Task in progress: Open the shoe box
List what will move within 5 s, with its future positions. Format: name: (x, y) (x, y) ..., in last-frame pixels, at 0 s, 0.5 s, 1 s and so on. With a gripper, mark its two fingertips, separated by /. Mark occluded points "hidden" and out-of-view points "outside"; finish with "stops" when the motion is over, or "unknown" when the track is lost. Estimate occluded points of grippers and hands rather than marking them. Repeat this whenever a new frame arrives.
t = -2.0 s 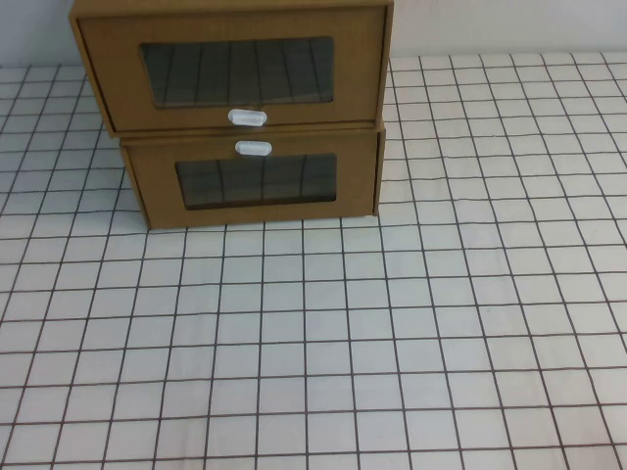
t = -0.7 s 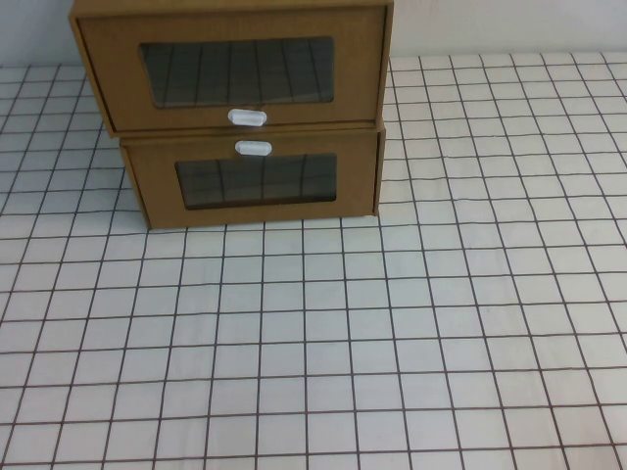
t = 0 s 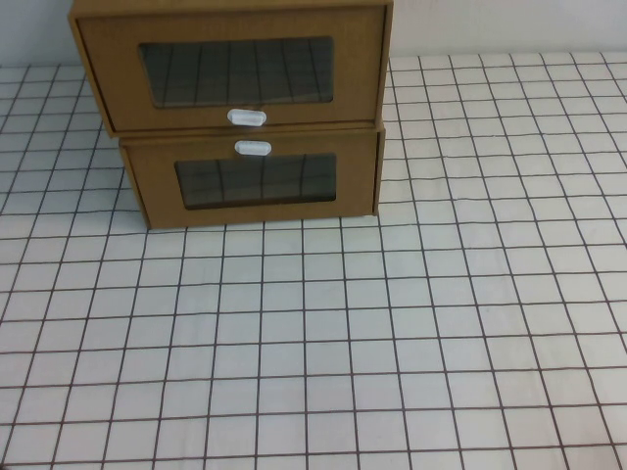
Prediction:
right gripper: outside outside outside outside outside outside (606, 325)/(606, 305) (491, 300)/(495, 273) (319, 262)/(337, 219) (273, 212)/(300, 162) (264, 191)/(284, 150)

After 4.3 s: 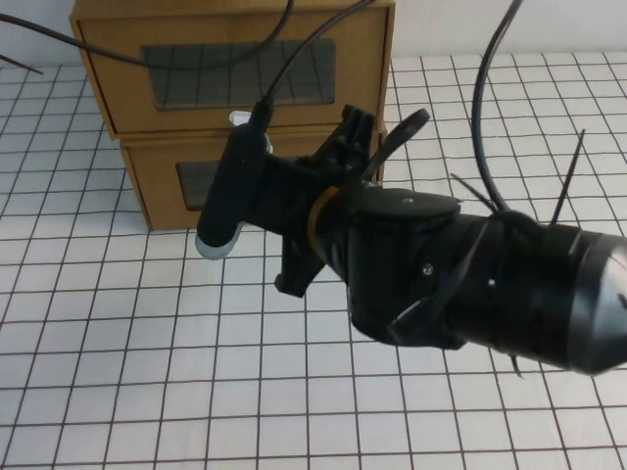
brown cardboard shoe box drawer: (235, 67) (237, 70) (239, 74) (240, 76) (240, 76) (240, 76) (240, 76) (240, 76) (248, 79) (257, 90) (264, 118)
right gripper: (276, 220)/(306, 166) (267, 199)/(290, 155) (258, 178)/(275, 143) (250, 160)/(262, 133) (248, 149)/(259, 128) (245, 139)/(255, 122) (244, 133)/(253, 121) (244, 130)/(252, 121) (252, 134)/(260, 126) (263, 158)/(271, 150) (272, 211)/(281, 204)

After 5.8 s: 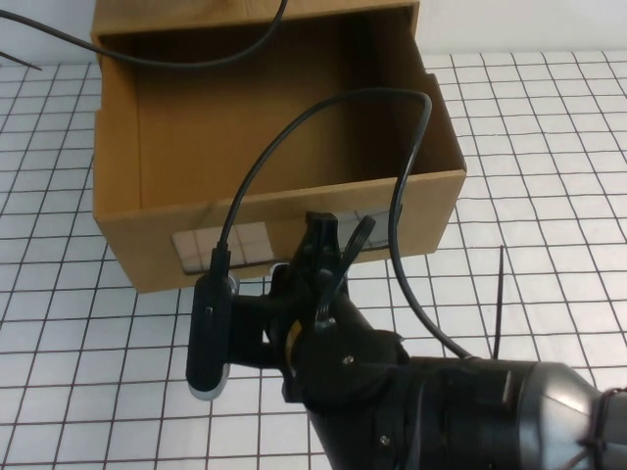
right gripper: (282, 277)/(292, 269) (290, 292)/(311, 274) (423, 155)/(435, 142) outside outside outside outside outside outside outside outside

